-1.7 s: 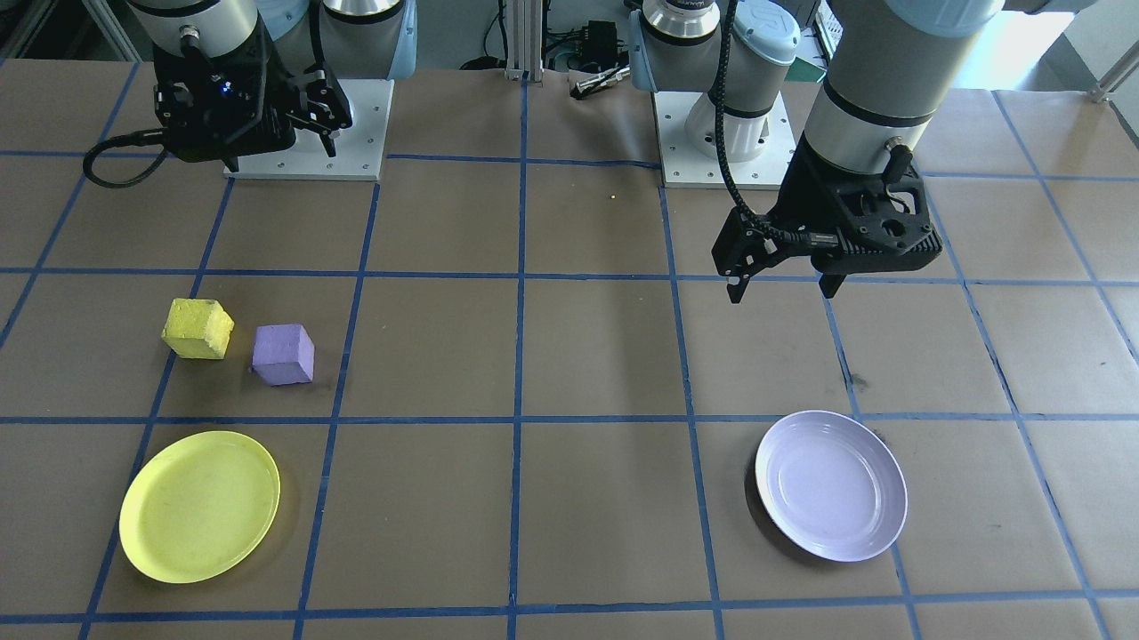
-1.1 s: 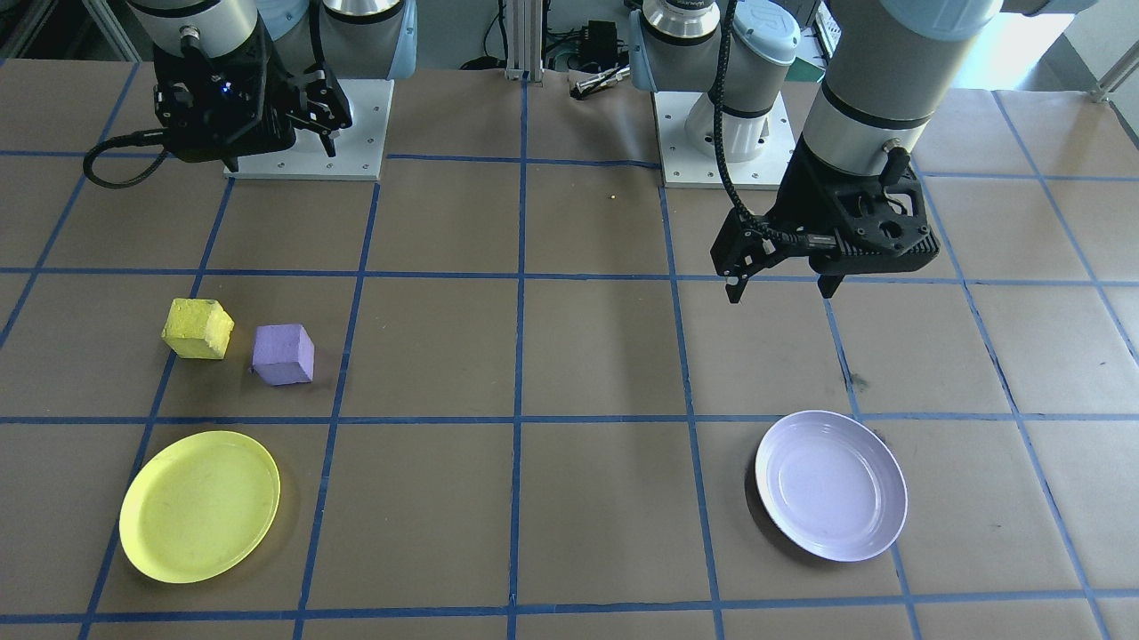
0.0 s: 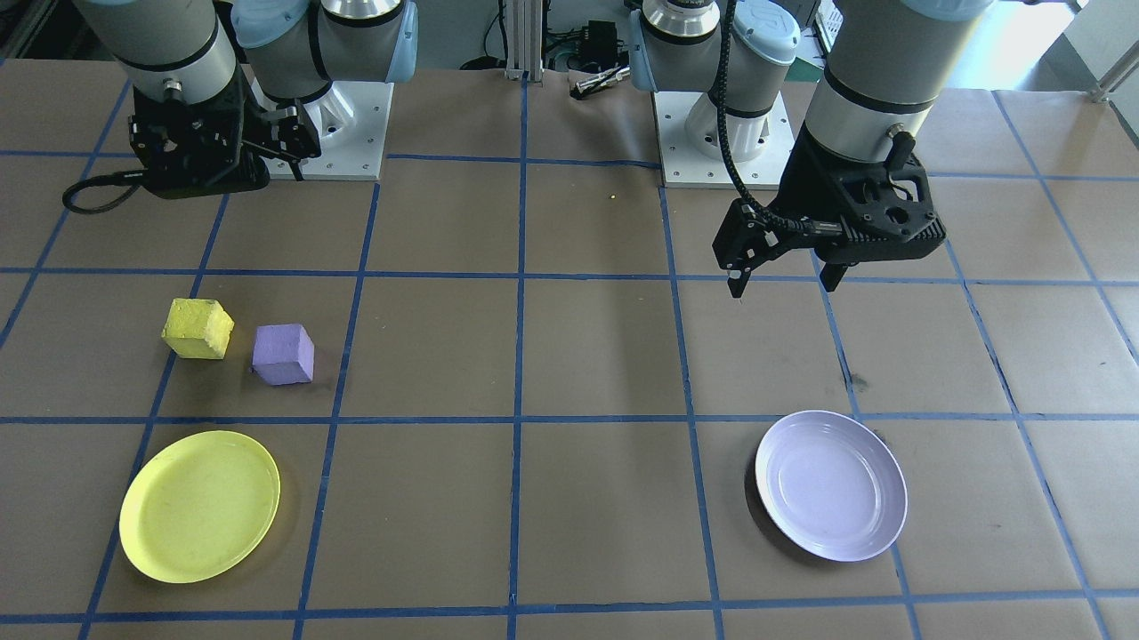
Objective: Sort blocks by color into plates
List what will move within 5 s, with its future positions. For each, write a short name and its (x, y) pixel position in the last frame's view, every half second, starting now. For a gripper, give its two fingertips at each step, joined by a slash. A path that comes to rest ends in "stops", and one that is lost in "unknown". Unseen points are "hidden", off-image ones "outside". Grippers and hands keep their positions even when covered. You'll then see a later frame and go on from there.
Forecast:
yellow block: (198, 329) (198, 329) (195, 330) (186, 333) (177, 344) (171, 424) (173, 464) (179, 482) (185, 500) stops
robot's right gripper: (287, 186)/(199, 197) (235, 249)/(157, 259) (228, 285)/(165, 293) (213, 327)/(195, 329) (193, 331)/(168, 335) (190, 404)/(149, 413) (218, 454)/(140, 477) (224, 461)/(143, 484) (261, 410)/(184, 430) (295, 343)/(229, 354) (294, 334)/(280, 337)

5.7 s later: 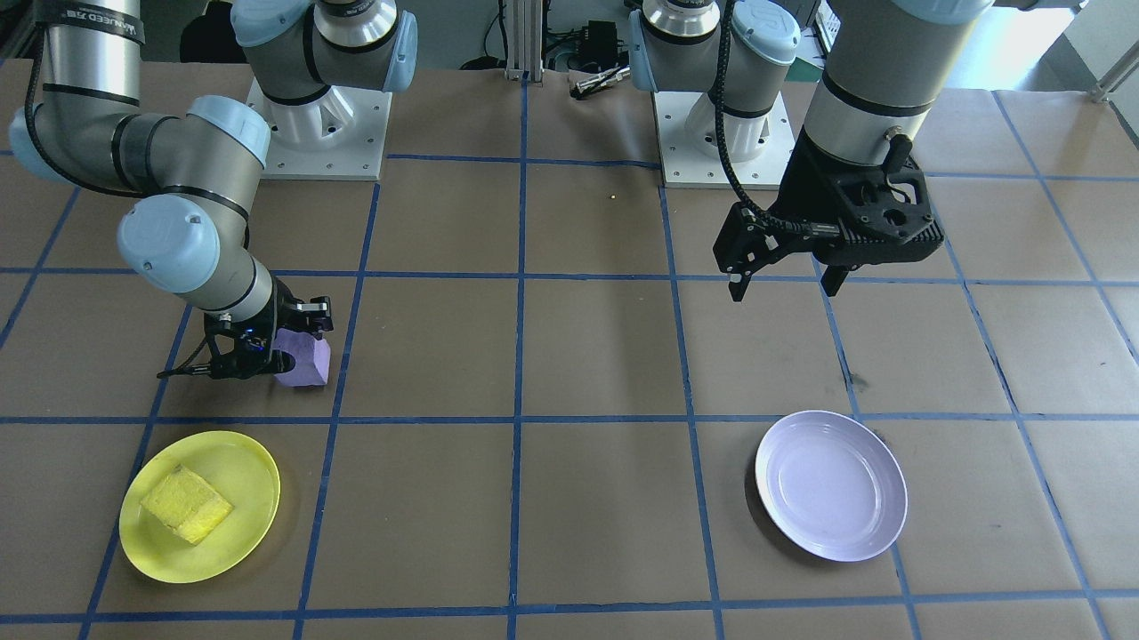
purple block: (301, 357) (424, 352) (548, 347) (633, 344) (635, 345) (638, 346) (639, 347) (639, 347) (639, 348) (653, 355) (715, 382)
robot's left gripper: (823, 290)/(737, 296) (822, 287)/(737, 293) (809, 286)/(727, 292) (809, 286)/(726, 291) (802, 278)/(720, 283) (743, 283)/(671, 284) (710, 295)/(644, 296) (684, 313)/(622, 312) (665, 338)/(625, 338) (642, 342)/(642, 342) (662, 334)/(662, 334)
robot's right gripper: (339, 335)/(332, 336) (485, 306)/(477, 306) (645, 320)/(596, 321) (667, 319)/(606, 322) (586, 311)/(519, 309) (413, 241)/(336, 233) (341, 184)/(258, 174) (333, 177)/(250, 166) (331, 177)/(249, 164) stops

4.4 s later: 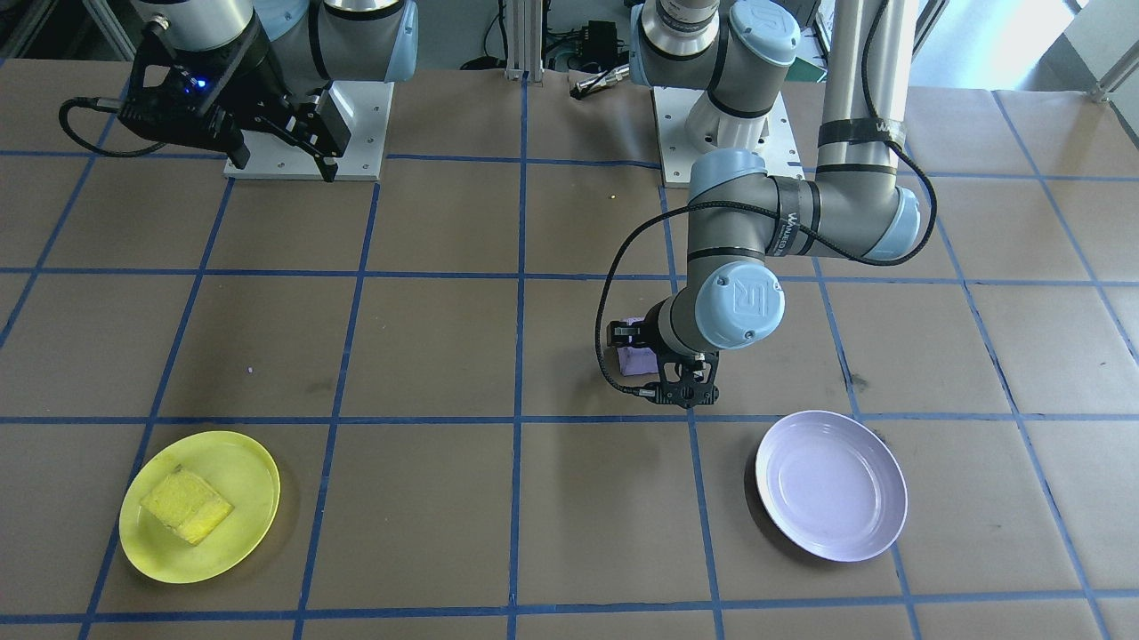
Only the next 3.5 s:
purple block: (639, 348) (701, 376) (764, 404) (813, 433) (833, 465) (843, 478) stops
robot's left gripper: (642, 342)/(642, 342) (651, 334)/(651, 334) (744, 354)/(744, 354) (820, 431)/(819, 431) (872, 460)/(806, 457) (884, 455)/(816, 453) (888, 406)/(815, 413) (851, 343)/(769, 352)

